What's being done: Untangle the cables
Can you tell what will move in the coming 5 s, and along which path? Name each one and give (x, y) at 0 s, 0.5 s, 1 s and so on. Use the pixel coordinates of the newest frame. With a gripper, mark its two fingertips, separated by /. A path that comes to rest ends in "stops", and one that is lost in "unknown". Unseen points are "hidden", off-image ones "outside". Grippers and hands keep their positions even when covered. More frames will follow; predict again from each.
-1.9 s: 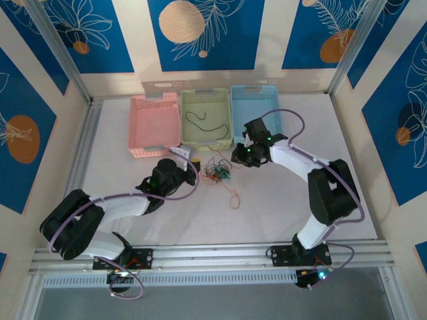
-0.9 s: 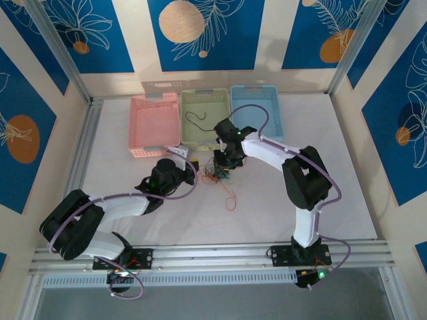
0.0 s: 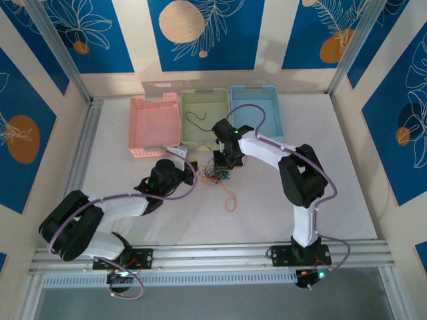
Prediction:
orange cable: (218, 177) (218, 171) (208, 170) (201, 172) (200, 171) (198, 174) stops
black cable: (217, 171) (243, 167) (241, 168) (242, 171) (247, 173) (244, 179) (241, 185) (241, 186) (240, 187) (236, 188) (236, 188)
green and black cable tangle: (216, 173) (240, 168) (226, 170) (217, 173) (217, 175) (213, 180) (211, 181) (211, 181) stops
robot's left gripper: (196, 160)/(196, 160) (180, 158)/(181, 158) (162, 160)/(162, 160) (152, 160)/(153, 160) (149, 162)/(150, 161) stops
robot's right gripper: (222, 169)/(222, 168) (261, 159)/(261, 159) (281, 162)/(281, 162) (303, 163)/(303, 164) (318, 164)/(318, 165) (293, 158)/(297, 164) (253, 164)/(259, 169) (224, 179)/(231, 179) (224, 184)/(230, 183) (219, 187)/(226, 186) (218, 190)/(225, 188)

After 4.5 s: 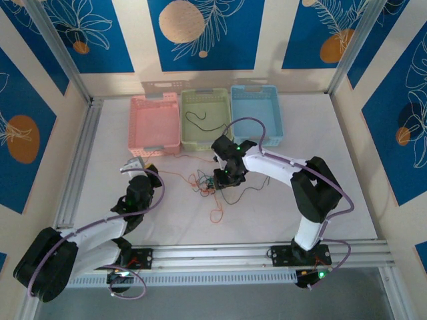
orange cable: (195, 175) (195, 175) (197, 174) (202, 171) (208, 168) (205, 177) (204, 179) (203, 182) (203, 185) (203, 187) (198, 188)
black cable: (236, 188) (236, 188) (240, 184) (251, 175) (276, 166) (294, 174) (293, 171) (273, 168) (254, 164) (234, 161) (235, 160)
green and black cable tangle: (208, 183) (208, 183) (214, 179) (228, 169) (251, 167) (271, 183) (263, 179) (255, 176) (248, 173) (240, 170) (224, 167)
robot's left gripper: (150, 164)/(151, 164) (150, 164)/(151, 164) (150, 163)/(151, 163) (151, 164)/(151, 163) (149, 162)/(150, 162) (141, 165)/(142, 165) (137, 167)/(138, 166) (137, 168)/(138, 168) (141, 168)/(142, 168) (148, 166)/(164, 162) (169, 161)/(184, 162)
robot's right gripper: (219, 187)/(226, 186) (218, 190)/(225, 188) (222, 191)/(223, 190) (244, 171)/(244, 171) (293, 166)/(293, 166) (325, 175)/(325, 176) (316, 169)/(316, 170) (327, 116)/(328, 117) (277, 131)/(278, 131) (227, 141)/(227, 141) (218, 121)/(219, 121)

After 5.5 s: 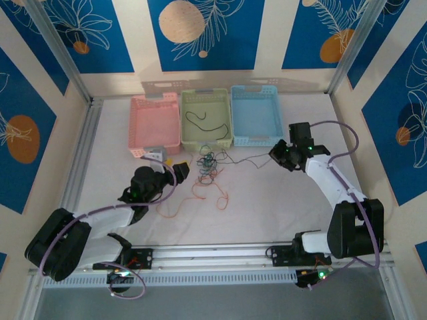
black cable: (235, 159) (240, 166) (240, 166) (240, 166) (240, 166) (240, 166) (239, 166) (237, 165) stops
robot's left gripper: (172, 159)/(186, 161) (172, 159)/(186, 161) (172, 160)/(187, 162) (172, 160)/(187, 162) (172, 160)/(186, 161) (172, 160)/(187, 161) (172, 160)/(187, 162) (172, 160)/(187, 161) (206, 150)/(220, 155) (208, 160)/(222, 167) (212, 165)/(218, 169)
robot's right gripper: (273, 155)/(273, 155) (282, 155)/(289, 159) (245, 162)/(251, 165) (240, 164)/(245, 167) (243, 160)/(249, 163) (244, 169)/(250, 172) (244, 168)/(249, 171) (243, 166)/(243, 166) (246, 161)/(247, 161) stops

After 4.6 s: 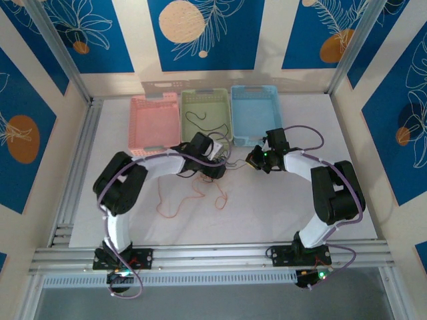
orange cable: (193, 187) (193, 187) (187, 185) (179, 181) (179, 180) (179, 180) (179, 180) (180, 181) (184, 182) stops
black cable: (237, 164) (236, 163) (247, 161) (254, 149) (225, 116) (202, 93) (200, 113) (205, 119) stops
green and black cable tangle: (215, 166) (209, 165) (186, 163) (167, 161) (168, 161) (169, 161) (170, 161) (175, 157) (182, 153) stops
robot's left gripper: (210, 164)/(223, 171) (211, 165)/(214, 167) (178, 159)/(179, 159) (163, 159)/(164, 159) (166, 158)/(167, 158) (167, 158)/(167, 158) (168, 159)/(168, 159) (176, 159)/(177, 159) (184, 158)/(185, 158) stops
robot's right gripper: (247, 161)/(247, 161) (247, 161)/(248, 161) (266, 166)/(267, 166) (267, 162)/(267, 163) (238, 107)/(238, 107) (208, 83)/(208, 83) (206, 116)/(212, 118) (212, 138)/(216, 138) (193, 162)/(196, 159) (193, 160)/(193, 160) (208, 149)/(210, 147)

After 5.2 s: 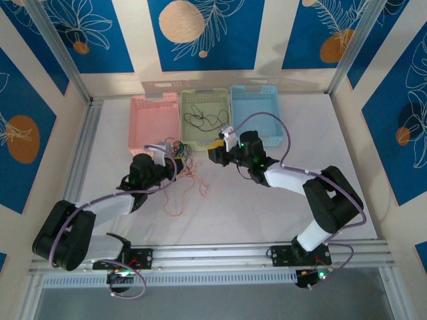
orange cable: (183, 182) (183, 182) (183, 182) (183, 182) (183, 182) (183, 181) (185, 176) (187, 168) (192, 159) (194, 159) (192, 163)
green and black cable tangle: (179, 151) (178, 149) (176, 148) (175, 148) (173, 148) (172, 149) (170, 149) (167, 149) (161, 150) stops
robot's left gripper: (183, 158)/(183, 159) (181, 158)/(182, 158) (181, 157)/(182, 157) (180, 157)/(181, 157) (176, 156)/(177, 156) (175, 156)/(176, 156) (173, 156)/(173, 156) (166, 156)/(167, 156) (163, 156)/(164, 156) (158, 158)/(158, 158) (160, 159)/(161, 159)
robot's right gripper: (207, 149)/(212, 145) (191, 160)/(196, 157) (186, 156)/(190, 154) (185, 158)/(190, 155) (184, 167)/(188, 165) (186, 167)/(186, 167) (217, 152)/(217, 152) (240, 149)/(241, 149) (269, 147)/(269, 147) (287, 147)/(289, 149) (232, 142)/(242, 142)

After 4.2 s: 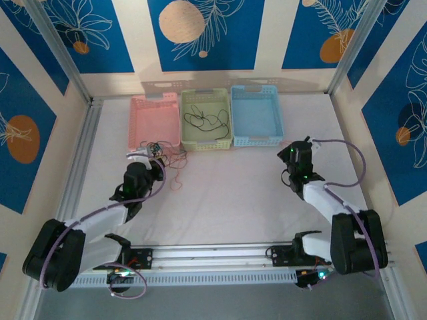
orange cable: (195, 156) (193, 160) (192, 165) (190, 169) (190, 169) (207, 165) (215, 159) (215, 160) (215, 161) stops
robot's right gripper: (291, 148)/(291, 148) (261, 140)/(273, 145) (202, 159)/(210, 153) (187, 171)/(192, 161) (186, 167)/(187, 163) (224, 137)/(224, 137) (273, 136)/(273, 136) (293, 142)/(293, 143) (275, 133)/(284, 139) (205, 153)/(213, 145) (191, 166)/(196, 155)

